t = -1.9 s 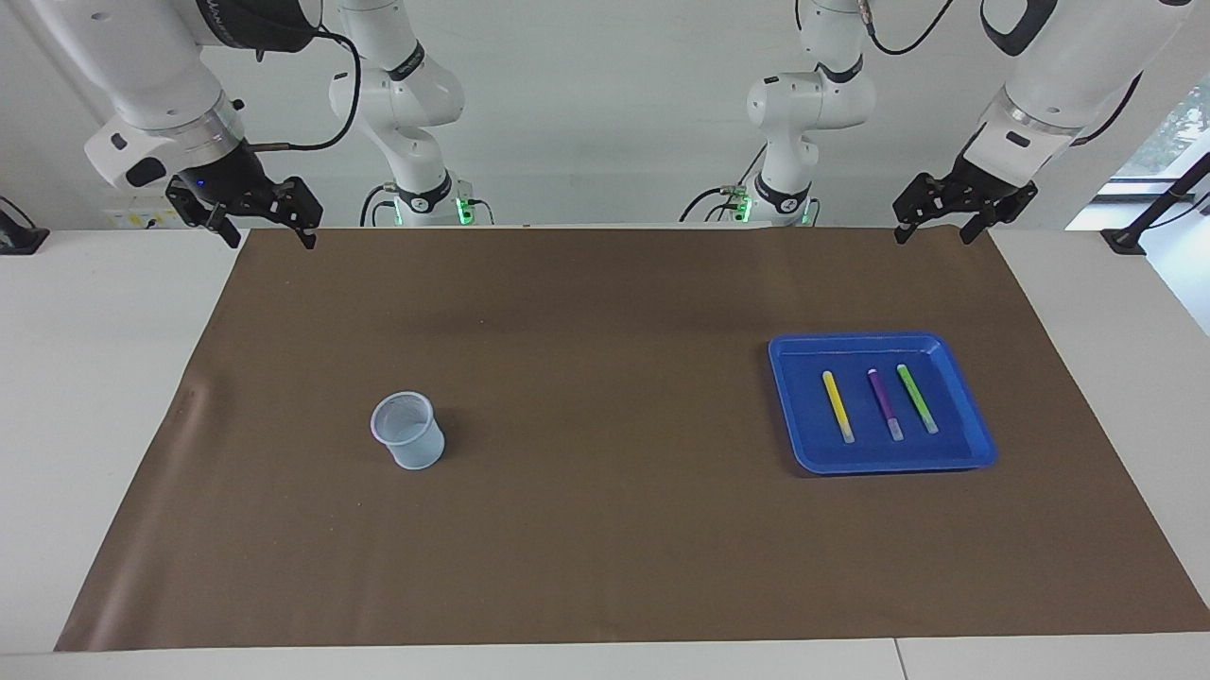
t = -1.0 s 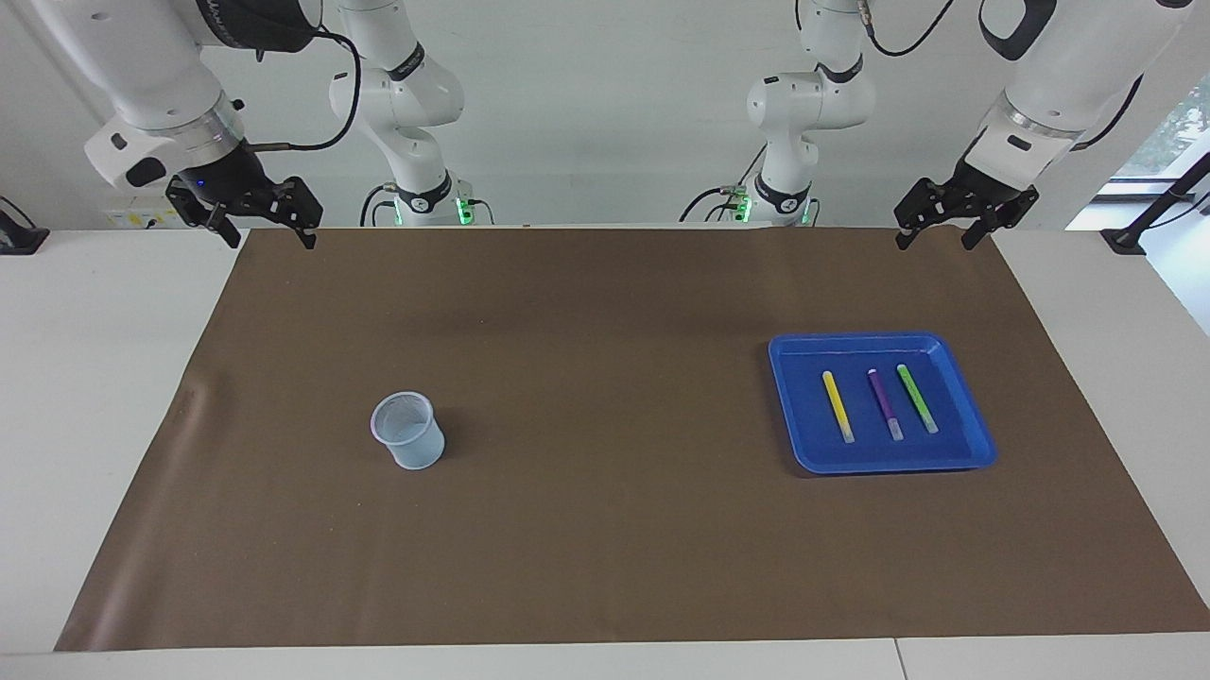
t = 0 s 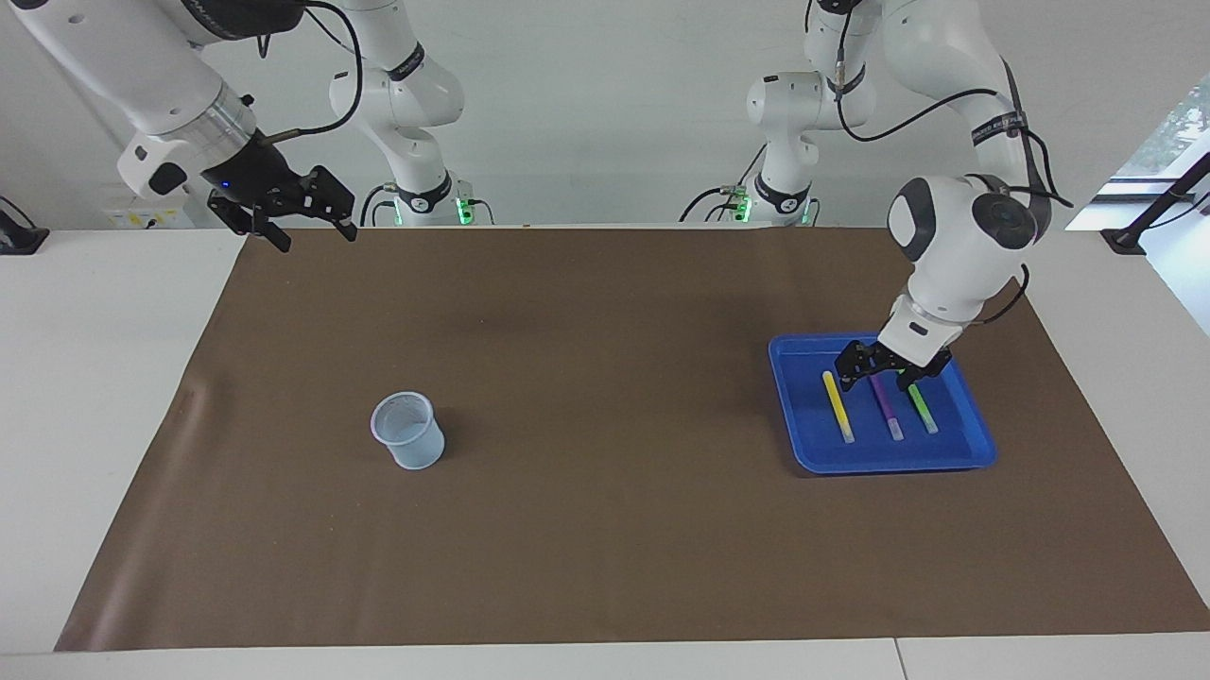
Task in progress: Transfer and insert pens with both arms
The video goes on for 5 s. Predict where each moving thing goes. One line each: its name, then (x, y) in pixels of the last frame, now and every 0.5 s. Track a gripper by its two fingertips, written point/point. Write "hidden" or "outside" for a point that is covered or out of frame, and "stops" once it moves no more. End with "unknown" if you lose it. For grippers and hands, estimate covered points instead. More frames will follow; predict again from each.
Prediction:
yellow pen: (838, 406) (838, 406) (838, 406) (839, 404) (836, 378) (758, 361) (668, 340) (614, 320) (575, 306) stops
robot's left gripper: (846, 388)/(899, 387) (822, 408)/(867, 408) (824, 408)/(850, 408) (835, 409)/(843, 409) (841, 380)/(849, 377) (754, 367)/(759, 361) (663, 345)/(665, 338) (594, 325)/(596, 318) (571, 312)/(573, 305) stops
robot's right gripper: (290, 246)/(351, 236) (320, 245)/(378, 232) (340, 249)/(393, 232) (364, 245)/(412, 226) (388, 245)/(430, 224) (427, 253)/(456, 230) (491, 271)/(517, 250) (525, 283)/(546, 270) (543, 296)/(564, 284) (544, 296)/(563, 285) (541, 297)/(552, 291)

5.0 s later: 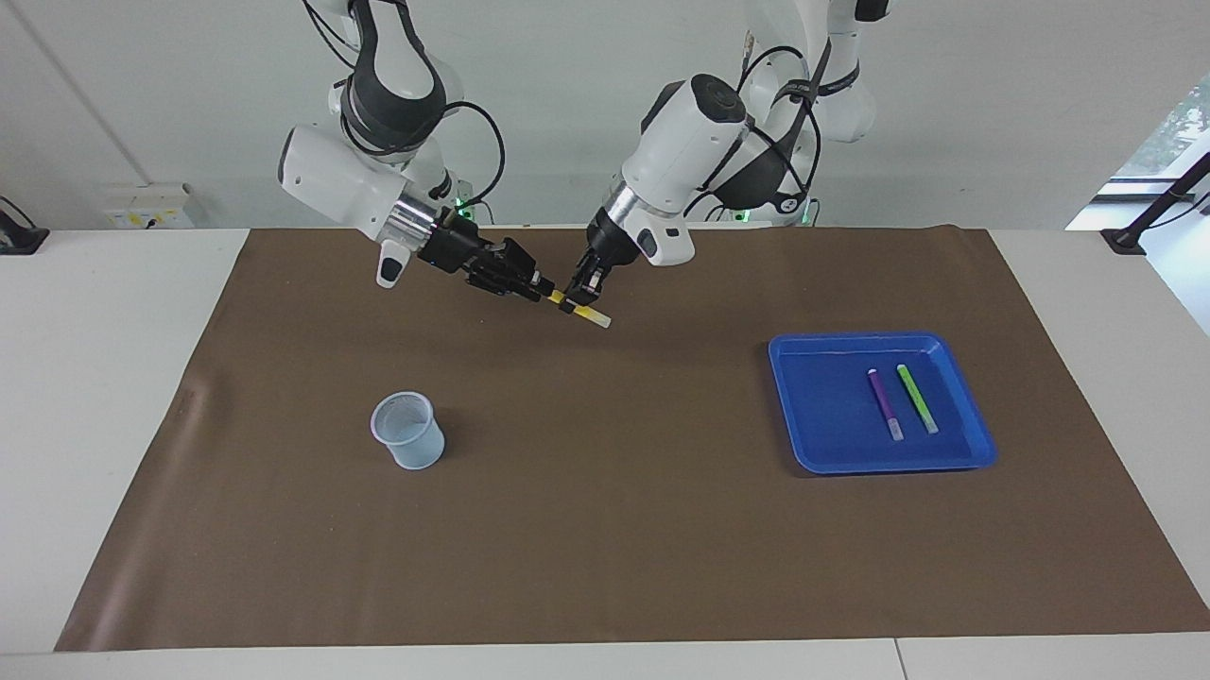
yellow pen: (569, 304) (569, 304) (571, 302) (529, 306) (430, 338) (404, 380) (400, 403) (398, 411) (395, 419) (401, 421) (406, 433)
purple pen: (885, 404) (885, 404) (885, 404) (885, 404) (885, 404) (885, 404) (885, 404) (885, 404) (883, 402) (882, 378) (826, 370)
robot's left gripper: (564, 309)/(566, 302) (565, 310)/(567, 303) (563, 313)/(567, 299) (572, 325)/(592, 291) (670, 360)/(707, 339) (789, 379)/(839, 376) (858, 390)/(909, 395) (864, 407)/(909, 410) (879, 408)/(888, 408) (878, 384)/(887, 383) (827, 378)/(834, 374)
robot's right gripper: (540, 297)/(553, 290) (543, 297)/(549, 294) (544, 295)/(550, 292) (506, 299)/(515, 295) (411, 329)/(425, 324) (379, 376)/(394, 371) (387, 401)/(400, 396) (382, 407)/(395, 402) (384, 415)/(396, 410) (373, 419)/(410, 404) (375, 405)/(422, 386)

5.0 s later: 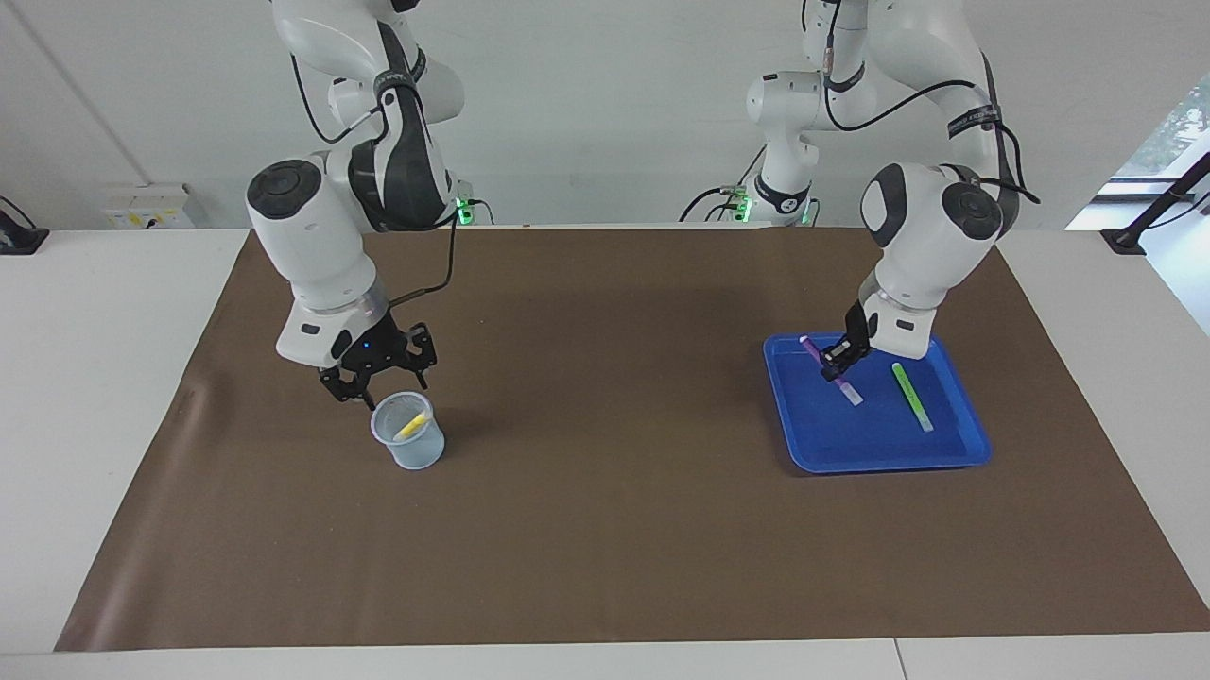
purple pen: (830, 370) (746, 363) (665, 357) (610, 354) (604, 358) (593, 356) (592, 355) (577, 359) (527, 367) (429, 383) (399, 387)
robot's left gripper: (831, 378)/(838, 374) (746, 369)/(750, 363) (661, 368)/(663, 361) (610, 363)/(610, 356) (605, 368)/(605, 362) (595, 365)/(594, 358) (593, 364)/(592, 358) (593, 367)/(593, 357) (620, 380)/(643, 354) (711, 397)/(745, 379) (816, 399)/(863, 394)
robot's right gripper: (373, 406)/(420, 387) (446, 382)/(488, 360) (517, 357)/(546, 342) (551, 351)/(577, 339) (551, 347)/(575, 336) (557, 349)/(578, 340) (569, 348)/(576, 345) (569, 348)/(576, 345) (508, 359)/(517, 355) (415, 380)/(428, 375) (389, 384)/(402, 379)

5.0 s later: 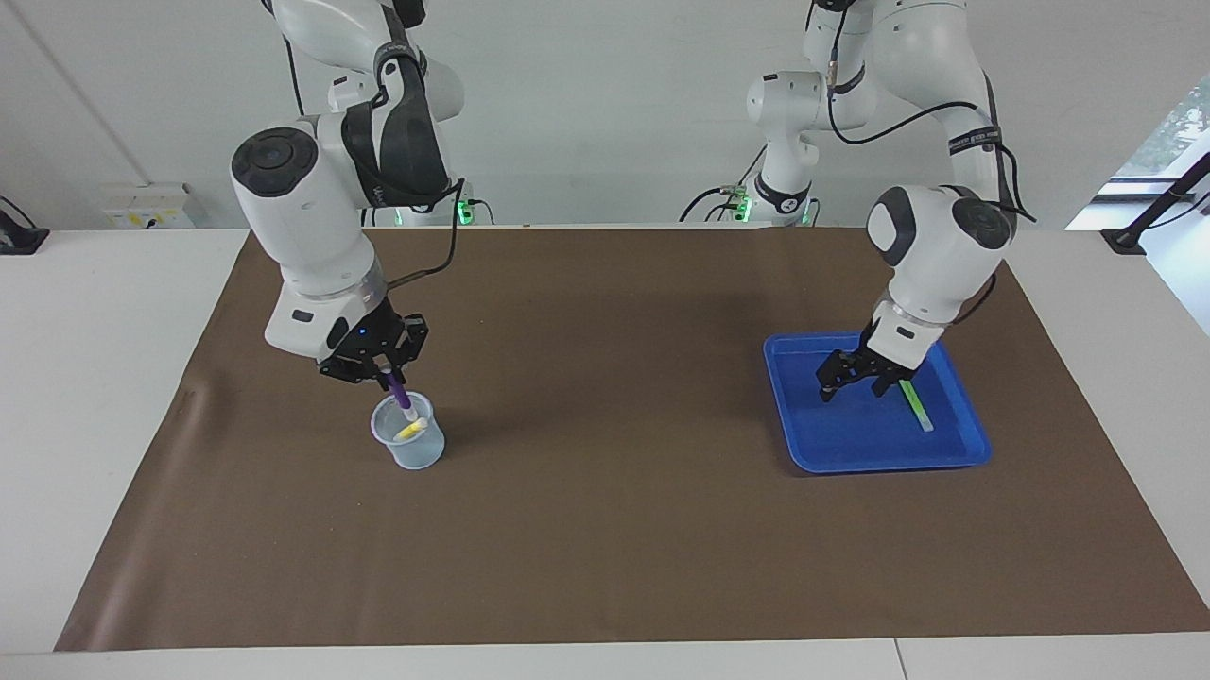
purple pen: (397, 387) (388, 407) (401, 417) stops
green pen: (911, 397) (911, 397) (910, 395) (903, 390) (876, 384) (782, 379) (691, 381) (638, 379) (610, 368) stops
robot's left gripper: (826, 399)/(874, 394) (894, 399)/(943, 399) (882, 401)/(927, 401) (906, 402)/(915, 402) (880, 387)/(888, 385) (773, 387)/(777, 381) (687, 390)/(688, 382) (637, 389)/(636, 381) (611, 376)/(611, 369) stops
robot's right gripper: (386, 385)/(399, 380) (376, 401)/(388, 396) (376, 397)/(403, 386) (397, 389)/(453, 360) (461, 367)/(504, 347) (523, 356)/(558, 344) (561, 361)/(594, 353) (577, 353)/(606, 346) (581, 353)/(603, 349) (582, 357)/(594, 355) (582, 356)/(589, 354)

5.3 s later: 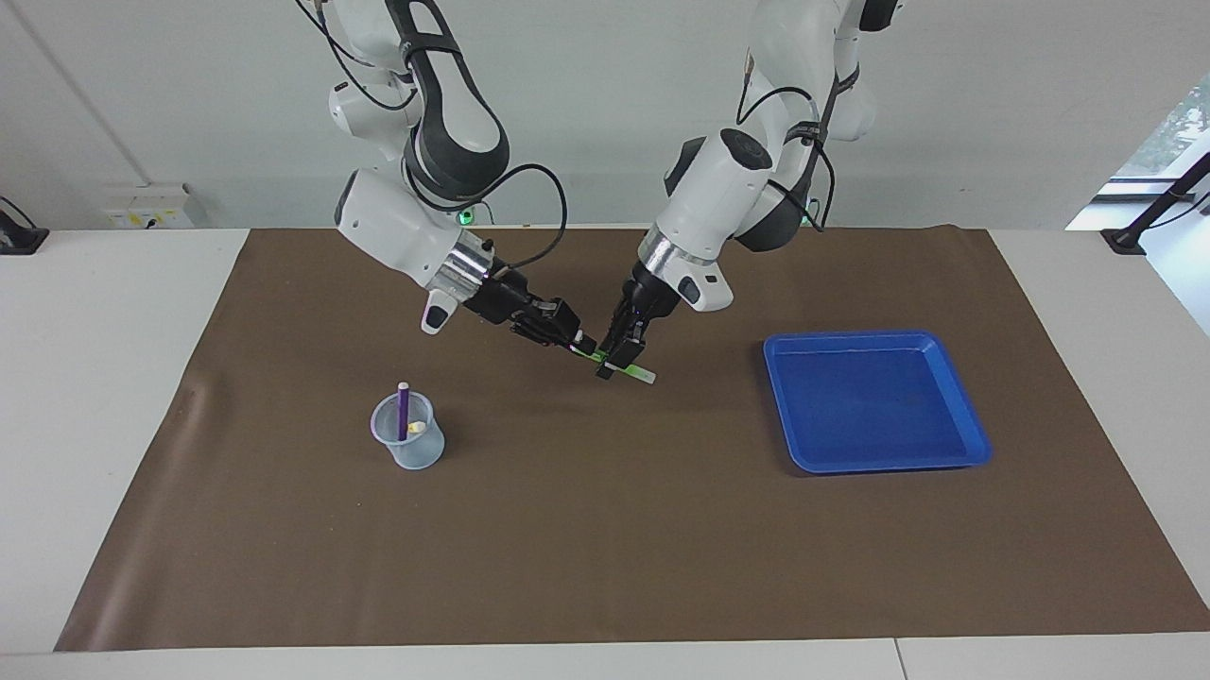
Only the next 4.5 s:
green pen: (613, 365) (493, 359) (409, 379) (397, 399) (403, 408) (406, 417) stops
robot's left gripper: (602, 376)/(604, 356) (643, 393)/(659, 360) (729, 395)/(765, 375) (824, 367)/(870, 359) (900, 305)/(955, 302) (922, 254)/(982, 252) (911, 258)/(971, 258) (920, 259)/(981, 258) stops
robot's right gripper: (585, 352)/(591, 350) (454, 347)/(465, 343) (378, 377)/(391, 372) (377, 393)/(390, 387) (356, 384)/(402, 366) (283, 311)/(353, 288) (255, 260)/(327, 245) (232, 244)/(304, 234) (228, 240)/(302, 231) (240, 241)/(314, 233)

